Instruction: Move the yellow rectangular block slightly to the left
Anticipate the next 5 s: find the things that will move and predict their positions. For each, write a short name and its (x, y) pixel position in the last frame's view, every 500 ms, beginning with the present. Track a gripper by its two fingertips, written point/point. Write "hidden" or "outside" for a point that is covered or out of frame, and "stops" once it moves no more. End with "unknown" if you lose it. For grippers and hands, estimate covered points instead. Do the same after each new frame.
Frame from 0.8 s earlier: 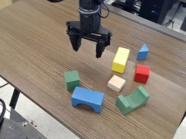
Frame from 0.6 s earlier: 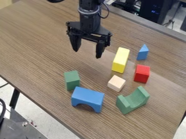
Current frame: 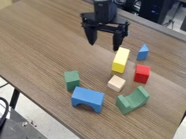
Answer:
yellow rectangular block: (121, 60) (121, 60) (121, 60) (121, 60) (121, 60) (121, 60) (115, 56) (98, 48) (81, 40) (79, 50) (80, 52)
black robot gripper: (92, 45)/(115, 51) (104, 38)/(127, 44) (109, 40)/(132, 46) (113, 45)/(136, 51) (114, 58)/(135, 64) (115, 58)/(132, 63) (108, 55)/(123, 58) (91, 47)/(106, 49) (74, 39)/(89, 40) (71, 48)/(88, 50) (71, 45)/(92, 47)

